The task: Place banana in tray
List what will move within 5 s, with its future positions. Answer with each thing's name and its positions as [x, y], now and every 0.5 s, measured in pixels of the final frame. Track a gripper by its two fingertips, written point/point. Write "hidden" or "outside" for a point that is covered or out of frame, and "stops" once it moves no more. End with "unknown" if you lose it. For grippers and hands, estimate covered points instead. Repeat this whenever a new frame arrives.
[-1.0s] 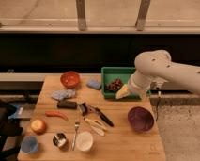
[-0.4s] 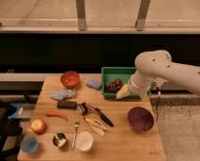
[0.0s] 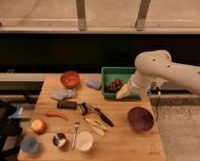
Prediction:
robot's right gripper: [121, 97]/[144, 99] [121, 97]/[144, 99] [119, 98]/[142, 99] [118, 98]/[141, 99] [103, 104]/[124, 100] [87, 117]/[106, 109] [84, 122]/[103, 112] [83, 122]/[102, 113] [82, 125]/[99, 117] [81, 129]/[99, 121] [87, 128]/[96, 125]

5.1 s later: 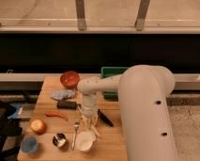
pale yellow peeled banana: [92, 129] [94, 129] [100, 121] [112, 107] [117, 99] [122, 92] [127, 85] [129, 80] [132, 76] stops
robot's right gripper: [88, 128]/[94, 125] [94, 126]/[95, 125] [98, 117]/[100, 116] [114, 102]/[115, 102] [128, 88]/[129, 89] [131, 87]/[132, 87] [130, 81]/[131, 81] [129, 72]/[130, 73] [135, 72]/[139, 74] [134, 72]/[141, 76] [134, 72]/[141, 75]

